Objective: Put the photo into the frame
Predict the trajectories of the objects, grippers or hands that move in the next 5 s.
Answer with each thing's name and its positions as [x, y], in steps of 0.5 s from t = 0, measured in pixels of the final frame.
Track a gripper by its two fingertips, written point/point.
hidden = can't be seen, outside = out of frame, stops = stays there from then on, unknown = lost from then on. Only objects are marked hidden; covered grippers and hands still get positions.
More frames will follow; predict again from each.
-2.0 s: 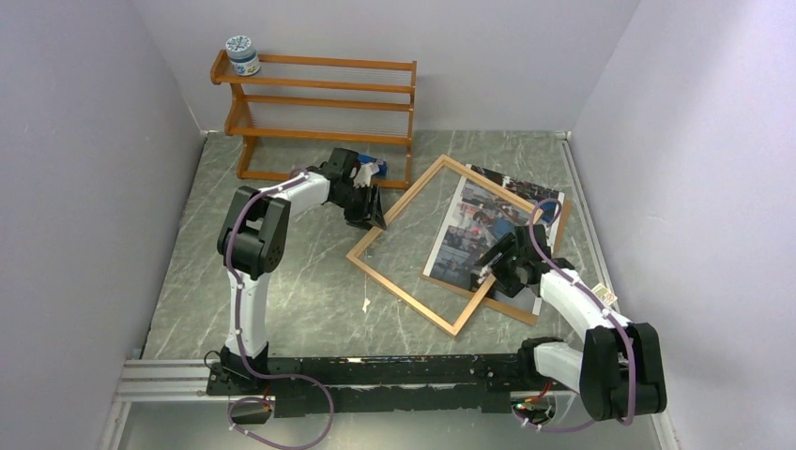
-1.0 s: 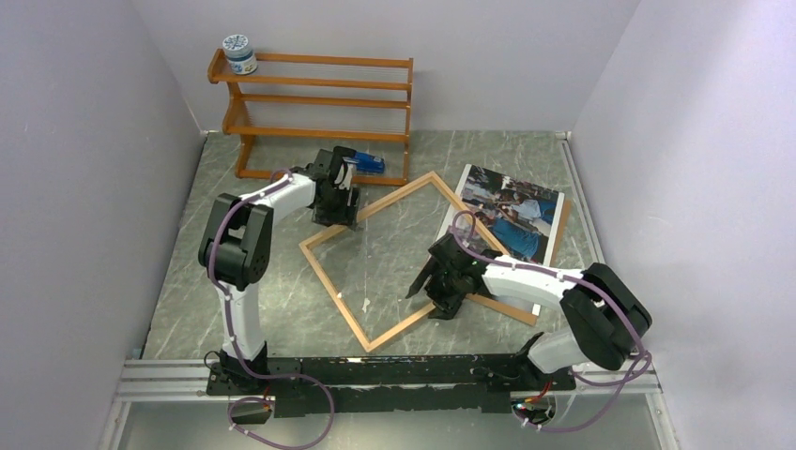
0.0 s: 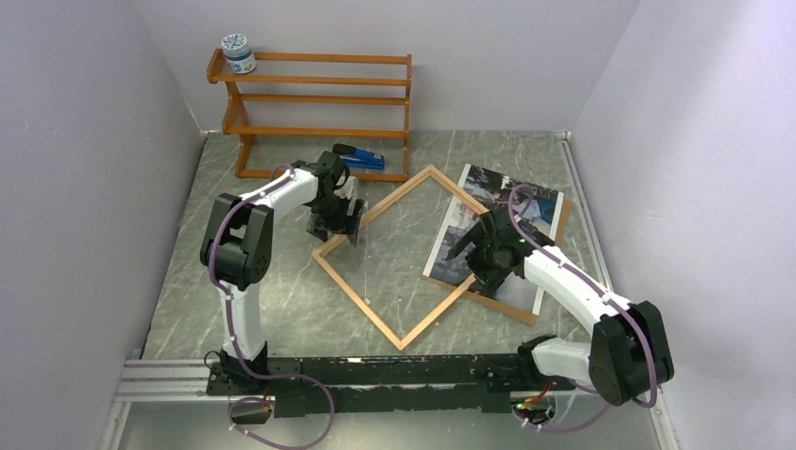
photo print with white back: [497, 235] [497, 235] [497, 235] [497, 235] [493, 234] [490, 234] [488, 234] [487, 234] [486, 232] [484, 229] [482, 227]
robot's left gripper: [328, 242]/[355, 244] [329, 231]/[355, 234] [332, 238]/[356, 237] [379, 211]/[400, 213] [429, 206]/[445, 209] [416, 211]/[435, 213] [447, 205]/[463, 207] [493, 253]/[504, 257] [497, 261]/[504, 263] [500, 283]/[506, 286] [490, 279]/[496, 281]
robot's right gripper: [449, 258]/[471, 284] [492, 205]/[517, 225] [540, 214]/[559, 236] [542, 225]/[558, 240] [537, 221]/[552, 237] [523, 221]/[535, 237] [540, 242]/[554, 261] [526, 285]/[540, 307] [525, 288]/[534, 303] [524, 287]/[529, 295] [515, 278]/[520, 289]

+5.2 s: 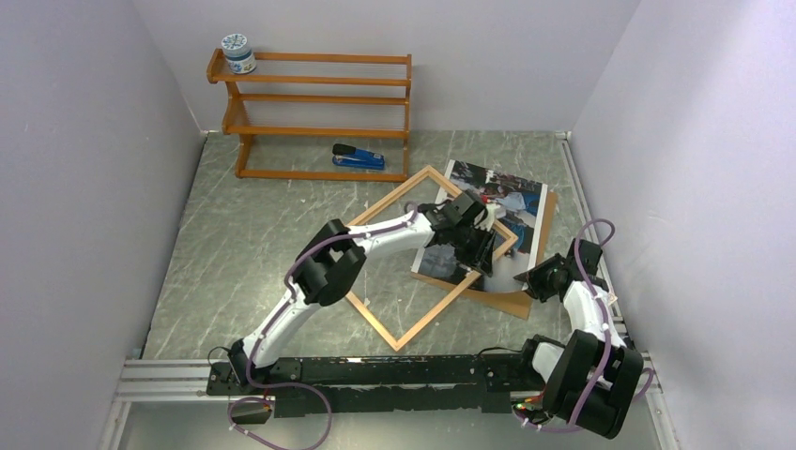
wooden picture frame: [413, 250] [413, 250] [413, 250] [415, 252] [420, 256] [425, 260] stops
photo print with white back: [481, 226] [511, 224] [557, 201] [556, 181] [515, 189] [474, 196] [428, 193] [446, 210] [486, 190] [432, 236] [419, 241]
robot's left gripper: [484, 271]/[491, 273] [434, 213]/[449, 215] [364, 210]/[391, 211] [327, 214]/[352, 212] [343, 240]/[364, 235] [333, 240]/[357, 229] [308, 205]/[335, 192] [317, 201]/[343, 189] [323, 199]/[348, 189] [315, 204]/[342, 193] [327, 201]/[350, 183]
robot's right gripper: [517, 277]/[519, 282] [544, 245]/[544, 245] [573, 193]/[573, 194] [561, 164]/[561, 164] [540, 168]/[540, 168] [476, 168]/[476, 168] [462, 174]/[462, 174] [486, 208]/[486, 208] [499, 165]/[500, 165] [434, 211]/[434, 211] [381, 227]/[382, 227]

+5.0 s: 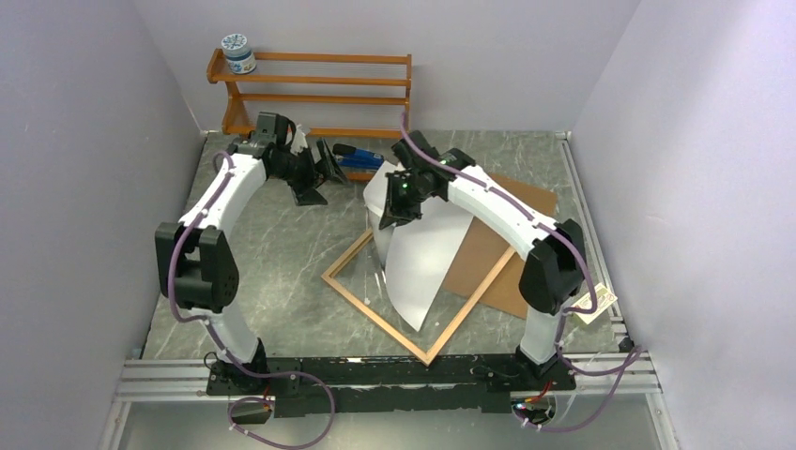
photo print with white back: [419, 241] [414, 245] [410, 248] [411, 249] [414, 249] [417, 249] [419, 252] [422, 255] stops
robot's left gripper: [328, 201]/[350, 184] [350, 219]/[367, 202] [363, 215]/[363, 215] [362, 216]/[362, 216] [383, 209]/[383, 209] [385, 218]/[385, 218] [394, 218]/[394, 218] [389, 225]/[390, 225] [391, 227]/[393, 226] [388, 238]/[393, 235] [369, 225]/[391, 220]
robot's right gripper: [381, 227]/[381, 228] [363, 237]/[364, 237] [351, 244]/[360, 244] [389, 213]/[415, 215] [451, 202]/[475, 217] [474, 218]/[496, 238] [479, 224]/[501, 244] [480, 229]/[501, 250] [480, 231]/[502, 251] [481, 231]/[503, 251] [486, 230]/[509, 251]

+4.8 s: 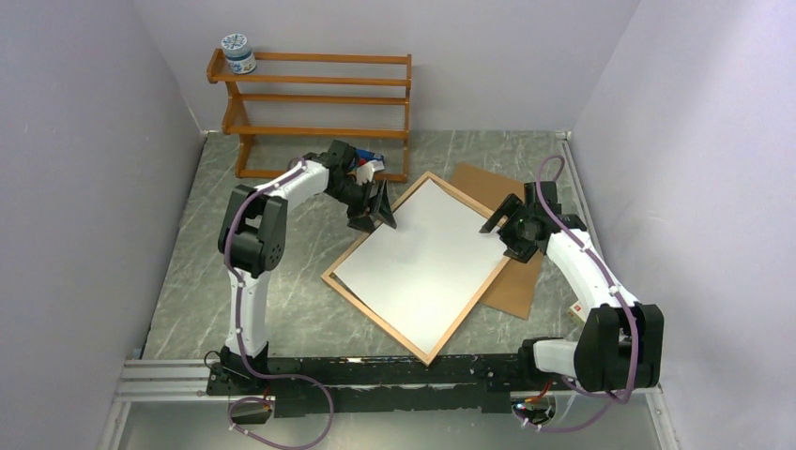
wooden picture frame: [425, 260] [425, 260] [425, 260] [422, 262] [401, 264] [365, 263] [347, 262] [343, 262] [349, 259] [344, 258] [328, 261]
photo print with white back: [424, 260] [425, 260] [425, 260] [422, 262] [401, 264] [365, 263] [347, 262] [343, 262] [349, 259] [344, 258] [328, 261]
robot's left gripper: [378, 233]/[396, 226] [344, 225]/[372, 222] [313, 258]/[344, 247] [318, 281]/[346, 266] [306, 272]/[332, 252] [270, 258]/[290, 234] [251, 255]/[271, 230] [244, 276]/[265, 249] [267, 287]/[284, 260] [258, 249]/[278, 225] [232, 261]/[255, 238]
robot's right gripper: [483, 230]/[506, 251] [493, 228]/[518, 248] [499, 204]/[524, 220] [485, 210]/[507, 226] [474, 217]/[495, 234] [421, 237]/[443, 250] [402, 231]/[426, 238] [402, 234]/[429, 239] [411, 242]/[438, 246] [408, 259]/[433, 263] [380, 272]/[404, 275]

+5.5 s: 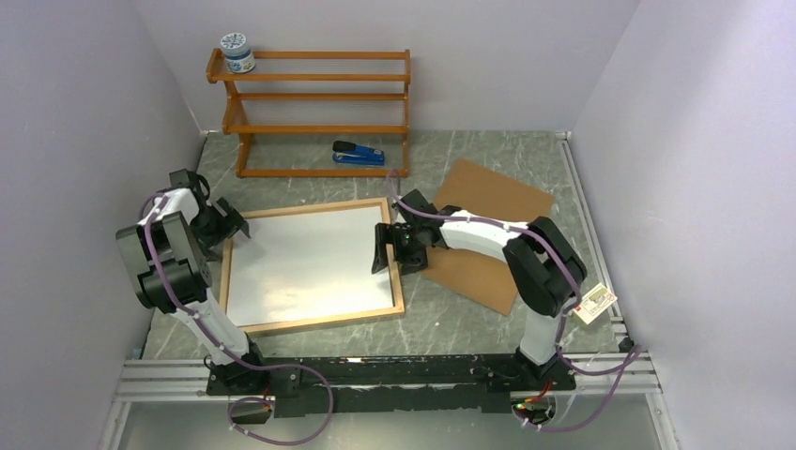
brown backing board: [480, 234] [480, 234] [480, 234] [480, 233] [479, 230] [488, 234] [480, 230] [455, 234] [450, 229] stops
robot's left gripper: [223, 259]/[248, 237] [208, 232]/[236, 210] [342, 205]/[369, 197] [397, 221]/[422, 220] [410, 236]/[427, 233] [420, 230]/[432, 226] [414, 228]/[426, 224] [383, 241]/[397, 238] [361, 237]/[383, 232] [366, 257]/[379, 251] [374, 255]/[382, 250]
robot's right gripper: [374, 270]/[400, 272] [468, 230]/[495, 246] [508, 275]/[529, 299] [502, 277]/[519, 301] [495, 272]/[511, 296] [499, 276]/[516, 299] [496, 272]/[512, 295] [469, 279]/[485, 301] [480, 263]/[506, 282] [458, 257]/[489, 262] [447, 263]/[477, 267]

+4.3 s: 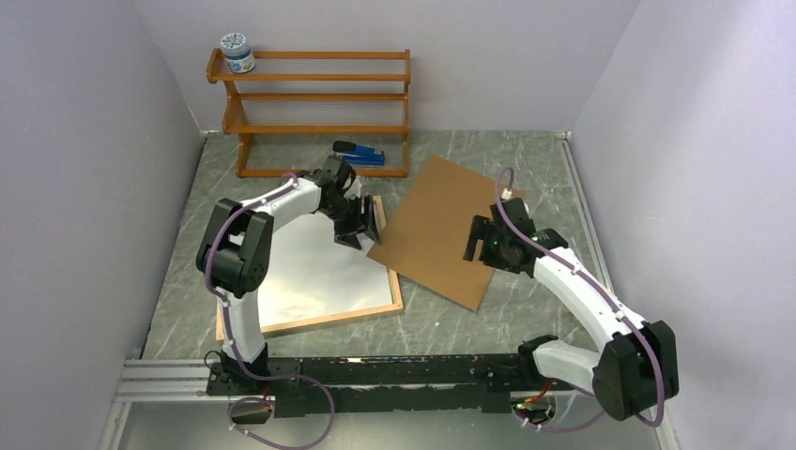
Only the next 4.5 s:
brown backing board: [450, 229] [450, 229] [456, 225] [451, 214] [446, 207] [444, 206] [445, 190] [451, 173] [448, 157] [393, 166]
robot's left gripper: [361, 247]/[380, 242] [371, 257]/[382, 252] [381, 245]/[381, 245] [382, 220]/[382, 220] [376, 212]/[376, 212] [375, 205]/[376, 202] [359, 181]/[375, 163] [299, 158]/[318, 137] [255, 190]/[277, 165] [208, 238]/[230, 210]
robot's right gripper: [466, 256]/[497, 264] [448, 262]/[478, 266] [445, 265]/[474, 267] [414, 258]/[444, 241] [431, 246]/[446, 231] [434, 229]/[434, 229] [449, 211]/[449, 211] [455, 174]/[455, 174] [468, 153]/[469, 152] [414, 157]/[414, 157]

